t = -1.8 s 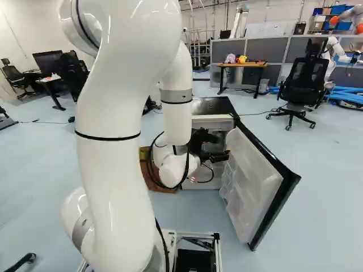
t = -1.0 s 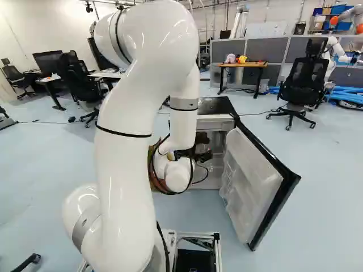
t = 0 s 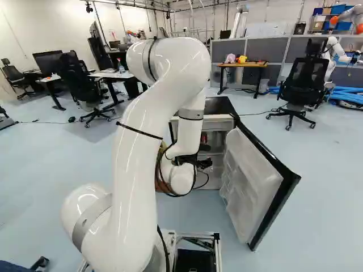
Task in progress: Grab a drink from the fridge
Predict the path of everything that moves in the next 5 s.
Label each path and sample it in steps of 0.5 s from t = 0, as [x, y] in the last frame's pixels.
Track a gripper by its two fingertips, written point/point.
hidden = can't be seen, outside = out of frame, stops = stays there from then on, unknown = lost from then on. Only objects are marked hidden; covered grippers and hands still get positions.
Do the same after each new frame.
black two-finger gripper: [195, 157]/[209, 159] [194, 156]/[208, 158] [193, 155]/[206, 156] [193, 153]/[206, 155] [194, 152]/[207, 154] [196, 151]/[208, 153] [196, 151]/[209, 152] [196, 150]/[208, 152] [195, 150]/[206, 151] stops

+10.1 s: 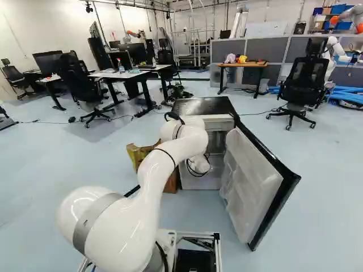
black two-finger gripper: [191, 145]/[201, 146] [192, 145]/[199, 146] [192, 145]/[199, 146] [192, 145]/[199, 146] [191, 145]/[198, 146] [192, 145]/[198, 146] [192, 146]/[199, 147] [191, 146]/[199, 147] [189, 147]/[197, 148] [187, 149]/[195, 150] [185, 151]/[193, 152]

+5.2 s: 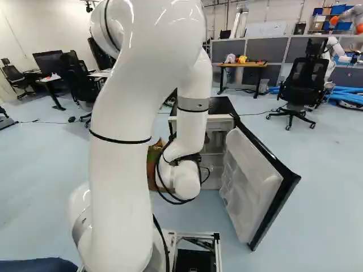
black two-finger gripper: [184, 152]/[193, 153] [184, 149]/[192, 150] [186, 142]/[195, 143] [188, 135]/[197, 136] [191, 126]/[200, 127] [194, 117]/[202, 118] [197, 109]/[206, 110] [200, 105]/[208, 106] stops

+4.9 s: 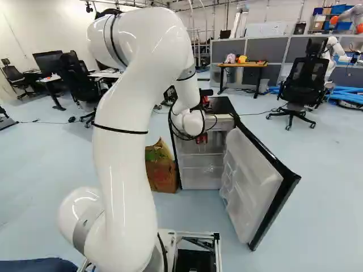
black two-finger gripper: [201, 103]/[210, 104] [201, 103]/[211, 105] [201, 104]/[212, 105] [200, 103]/[215, 106] [205, 105]/[220, 108] [219, 107]/[232, 112] [235, 112]/[245, 119] [251, 118]/[258, 126] [266, 118]/[271, 125] [276, 120]/[280, 127] [282, 125]/[285, 132]

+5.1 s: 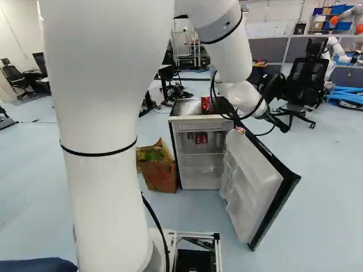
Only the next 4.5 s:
black two-finger gripper: [282, 126]/[286, 133] [283, 130]/[286, 138] [281, 134]/[284, 141] [281, 139]/[284, 147] [282, 141]/[284, 149] [282, 143]/[285, 151] [281, 146]/[284, 154] [280, 149]/[283, 157] [279, 151]/[282, 159] [277, 153]/[280, 160]

